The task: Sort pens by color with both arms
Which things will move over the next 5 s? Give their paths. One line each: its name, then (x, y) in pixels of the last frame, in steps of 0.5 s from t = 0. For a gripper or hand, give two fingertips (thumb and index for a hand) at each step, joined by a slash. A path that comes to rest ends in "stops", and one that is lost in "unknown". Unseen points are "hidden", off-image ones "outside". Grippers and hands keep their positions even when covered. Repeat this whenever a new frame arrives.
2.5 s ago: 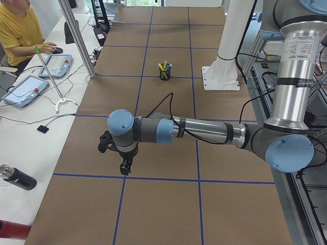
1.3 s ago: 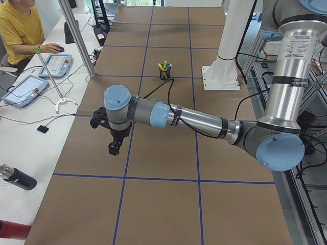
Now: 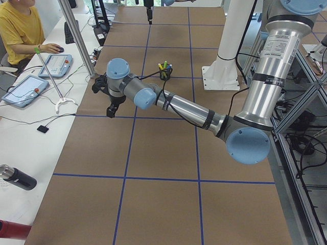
blue marker: (167, 71) (167, 71) (167, 71) (167, 71) (167, 71) (167, 71) (167, 71) (167, 71) (166, 68) (166, 66) (167, 57)
person's mouse hand (left in image): (57, 47)/(62, 48) (60, 39)/(66, 39) (64, 31)/(69, 31) (66, 26)/(71, 26) (62, 35)/(68, 36) (59, 44)/(65, 45) (58, 47)/(63, 48) stops
robot's left gripper: (113, 116)/(121, 103) (120, 106)/(126, 94) (123, 105)/(129, 92) stops
robot's right gripper: (151, 25)/(150, 21) (154, 38)/(155, 34) (162, 52)/(165, 47) (167, 60)/(170, 54) (170, 64)/(171, 59) (170, 66)/(171, 62) (170, 68)/(171, 64) (171, 69)/(171, 66) (172, 67)/(172, 66) (172, 63)/(172, 61) (174, 54)/(175, 52)

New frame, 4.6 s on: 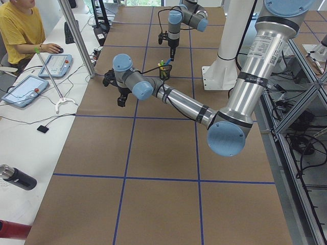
blue marker: (166, 65) (168, 54) (163, 50) hidden hidden hidden hidden hidden hidden hidden hidden
person's mouse hand (left in image): (57, 47)/(62, 48) (57, 47)/(62, 48) (57, 47)/(62, 48) (57, 47)/(62, 48) (57, 47)/(62, 48) (57, 47)/(62, 48) (57, 47)/(62, 48) (57, 47)/(62, 48) (57, 46)/(62, 48) (57, 45)/(62, 47) (40, 23)/(42, 21)
robot's left gripper: (124, 105)/(130, 93) (123, 105)/(130, 92) (123, 105)/(130, 92) (123, 105)/(130, 92) (123, 104)/(130, 92) (123, 105)/(130, 92) (123, 104)/(130, 92) (124, 103)/(130, 91) (128, 91)/(132, 79) (139, 78)/(141, 66) (149, 75)/(151, 64)
robot's right gripper: (173, 61)/(173, 59) (175, 52)/(175, 50) (171, 48)/(171, 46) (154, 51)/(154, 49) (138, 56)/(138, 55) (132, 56)/(132, 55) (132, 56)/(132, 55) (132, 58)/(133, 53) (133, 57)/(134, 51) (136, 50)/(138, 45) (141, 41)/(142, 35)

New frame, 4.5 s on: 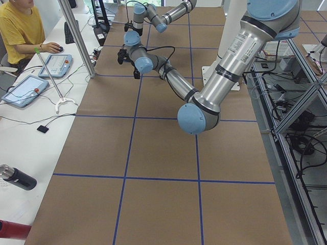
person's mouse hand (left in image): (57, 46)/(62, 47) (40, 23)/(42, 22) (28, 8)/(29, 4) stops
robot's left gripper: (139, 78)/(141, 66) (149, 75)/(151, 64) (154, 72)/(155, 62) (157, 70)/(158, 63) (161, 70)/(161, 65) (163, 71)/(163, 66) (164, 70)/(164, 67) (165, 70)/(165, 67) (165, 70)/(166, 67) stops
robot's right gripper: (136, 50)/(138, 45) (141, 41)/(142, 35) (144, 39)/(145, 33) stops

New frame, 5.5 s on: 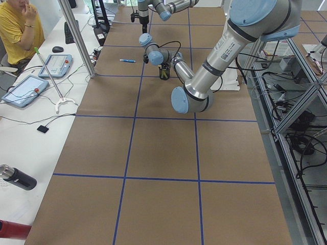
white marker with red cap: (165, 71) (165, 69) (164, 62) (159, 58) (152, 55) (138, 57) (130, 57) (124, 58) (124, 59) (124, 61) (124, 63)
person's mouse hand (left in image): (26, 8)/(26, 4) (26, 8)/(26, 4) (26, 8)/(26, 4) (26, 9)/(27, 5) (26, 9)/(28, 6) (26, 9)/(27, 6) (26, 9)/(27, 6) (27, 10)/(28, 6) (30, 13)/(32, 10) (34, 16)/(36, 13) (40, 22)/(42, 20)
robot's left gripper: (168, 69)/(168, 67) (168, 66)/(168, 63) (168, 59)/(168, 57) (166, 52)/(166, 50) (158, 51)/(158, 49) (143, 56)/(144, 53) (131, 57)/(132, 55) (129, 58)/(129, 56) (130, 61)/(131, 59) stops

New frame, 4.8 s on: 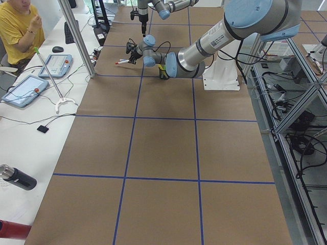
person's mouse hand (left in image): (36, 17)/(38, 15) (44, 27)/(47, 27) (48, 32)/(50, 33) (43, 29)/(46, 30) (45, 32)/(49, 33) stops
robot's left gripper: (129, 63)/(129, 61) (130, 63)/(131, 59) (131, 64)/(133, 55) (130, 57)/(132, 47) (131, 59)/(134, 49) (134, 70)/(139, 60) (132, 79)/(139, 69) stops
robot's right gripper: (145, 37)/(145, 31) (145, 37)/(145, 31) (144, 37)/(145, 31) (144, 36)/(145, 31) (146, 35)/(147, 31) (150, 42)/(153, 38) (158, 52)/(161, 47) (163, 60)/(166, 55) (164, 62)/(166, 60) (165, 63)/(166, 62) (166, 64)/(167, 63)

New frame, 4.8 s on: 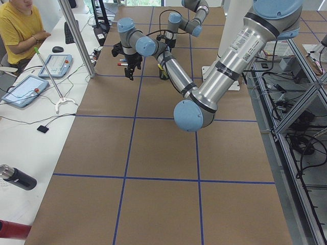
green marker: (164, 69) (164, 66) (163, 63) (163, 61) hidden hidden hidden hidden hidden (122, 72) (122, 72)
person's mouse hand (left in image): (46, 32)/(51, 34) (46, 32)/(51, 34) (45, 32)/(50, 33) (46, 32)/(51, 34) (49, 37)/(54, 38) (52, 41)/(57, 43) (55, 45)/(60, 47) (56, 45)/(61, 47) stops
robot's right gripper: (166, 64)/(167, 62) (167, 64)/(167, 63) (167, 63)/(167, 62) (166, 57)/(166, 56) (163, 46)/(164, 46) (151, 45)/(151, 44) (136, 55)/(136, 54) (127, 60)/(127, 58) (124, 64)/(125, 62) (123, 66)/(126, 61) (123, 64)/(127, 58)

